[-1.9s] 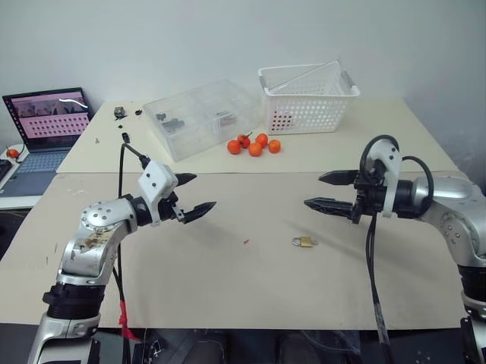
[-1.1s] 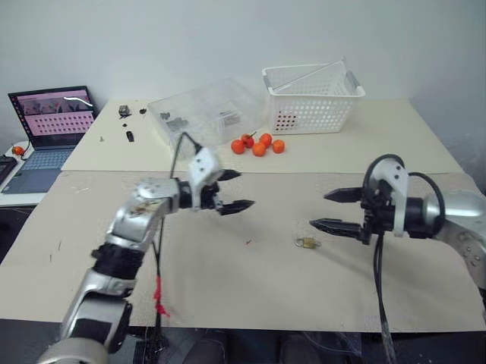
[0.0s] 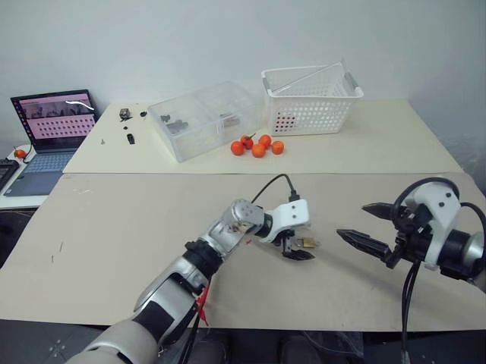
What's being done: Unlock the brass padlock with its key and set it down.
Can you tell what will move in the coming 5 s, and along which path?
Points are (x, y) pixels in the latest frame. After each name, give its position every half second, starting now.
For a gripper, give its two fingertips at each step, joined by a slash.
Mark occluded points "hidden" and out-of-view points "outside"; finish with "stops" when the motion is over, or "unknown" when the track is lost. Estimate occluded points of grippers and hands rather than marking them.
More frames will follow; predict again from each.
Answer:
brass padlock: (306, 243) (304, 242) (307, 243) (292, 234) (276, 224) (267, 234) (267, 241) (270, 241) (271, 240) stops
small silver key: (317, 243) (315, 243) (318, 245) (303, 237) (289, 229) (279, 239) (280, 247) (283, 247) (284, 246) stops
left gripper: (310, 225)/(315, 257) (311, 227)/(315, 259) (314, 239)/(317, 255) (300, 232)/(302, 245) (285, 225)/(287, 234) (276, 234)/(274, 243) (276, 242)/(274, 250) (279, 243)/(277, 251) (281, 241)/(279, 249) stops
right gripper: (361, 208)/(336, 231) (364, 209)/(338, 231) (363, 205)/(337, 227) (345, 216)/(325, 243) (327, 227)/(312, 259) (311, 231)/(299, 268) (305, 218)/(291, 256) (299, 215)/(283, 253) (295, 231)/(286, 249) (292, 237)/(287, 248) (289, 243)/(288, 246)

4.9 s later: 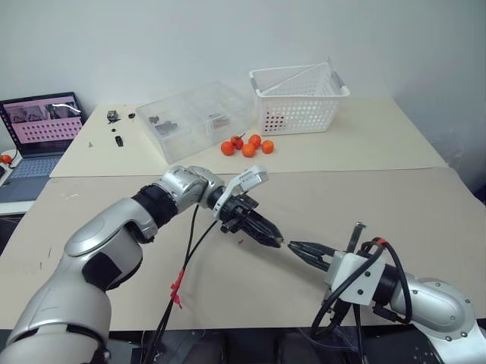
brass padlock: (274, 237) (270, 245) (268, 251) (269, 253) (275, 250) (280, 247) (280, 247) (281, 249) (282, 246) (285, 240) (289, 240)
small silver key: (287, 243) (282, 252) (280, 259) (281, 262) (286, 259) (292, 255) (292, 255) (292, 257) (294, 253) (298, 245) (302, 245)
left gripper: (283, 239)/(280, 247) (280, 247)/(276, 256) (278, 253)/(274, 263) (278, 256)/(275, 265) (284, 253)/(280, 262) (288, 249)/(284, 258) (289, 249)/(285, 258) (290, 251)/(285, 261) (291, 249)/(287, 258) (294, 242)/(291, 250) (297, 242)/(295, 250)
right gripper: (289, 242)/(288, 245) (289, 249)/(287, 251) (293, 252)/(291, 255) (298, 247)/(294, 262) (294, 240)/(287, 263) (289, 244)/(285, 256) (288, 251)/(287, 255) (290, 253)/(288, 258) (295, 244)/(290, 260) (297, 236)/(290, 261) (295, 230)/(287, 261)

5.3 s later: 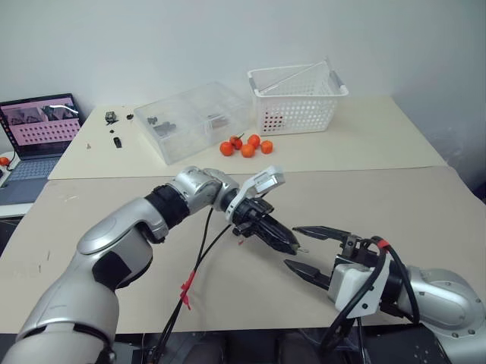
brass padlock: (291, 244) (288, 248) (287, 252) (288, 253) (288, 254) (286, 252) (285, 250) (284, 244) (288, 233) (289, 229) (294, 216)
small silver key: (304, 250) (301, 256) (300, 259) (301, 260) (300, 261) (299, 259) (299, 257) (300, 251) (305, 239) (305, 233) (309, 219)
left gripper: (299, 246)/(296, 255) (296, 250)/(293, 259) (295, 253)/(292, 262) (296, 255)/(293, 263) (296, 255)/(293, 264) (294, 254)/(291, 263) (294, 251)/(290, 261) (291, 234)/(282, 250) (271, 189)/(267, 215) (277, 173)/(279, 206) (258, 189)/(260, 214)
right gripper: (292, 228)/(284, 261) (291, 241)/(286, 260) (291, 247)/(287, 261) (291, 243)/(284, 265) (289, 245)/(282, 264) (285, 251)/(281, 261) (284, 249)/(280, 259) (284, 243)/(281, 253) (292, 230)/(289, 238) (293, 225)/(290, 233) (298, 212)/(295, 218)

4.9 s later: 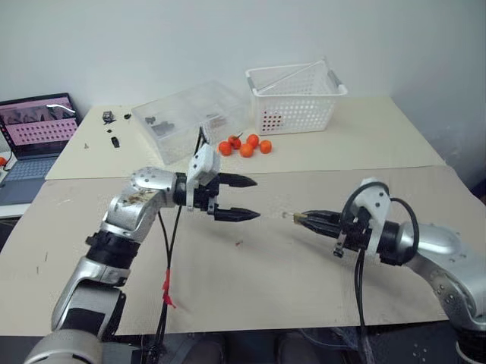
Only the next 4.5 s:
brass padlock: (296, 218) (284, 208) (275, 208) (271, 216) (269, 215) (279, 217) (262, 221) (239, 230) (238, 240) (239, 243)
small silver key: (311, 221) (299, 210) (290, 211) (287, 218) (285, 216) (293, 218) (275, 224) (251, 233) (250, 242) (251, 243)
left gripper: (257, 184)/(260, 215) (260, 209)/(260, 211) (266, 210)/(265, 213) (268, 209)/(267, 211) (269, 207)/(267, 210) (252, 188)/(253, 196) (223, 198)/(224, 223) (212, 202)/(214, 235) (214, 206)/(214, 240) (224, 211)/(224, 245)
right gripper: (301, 214)/(298, 220) (289, 202)/(286, 210) (280, 202)/(276, 210) (276, 210)/(273, 218) (274, 208)/(271, 217) (283, 211)/(280, 219) (263, 218)/(262, 226) (239, 229)/(240, 236) (242, 237)/(246, 247) (280, 222)/(286, 244)

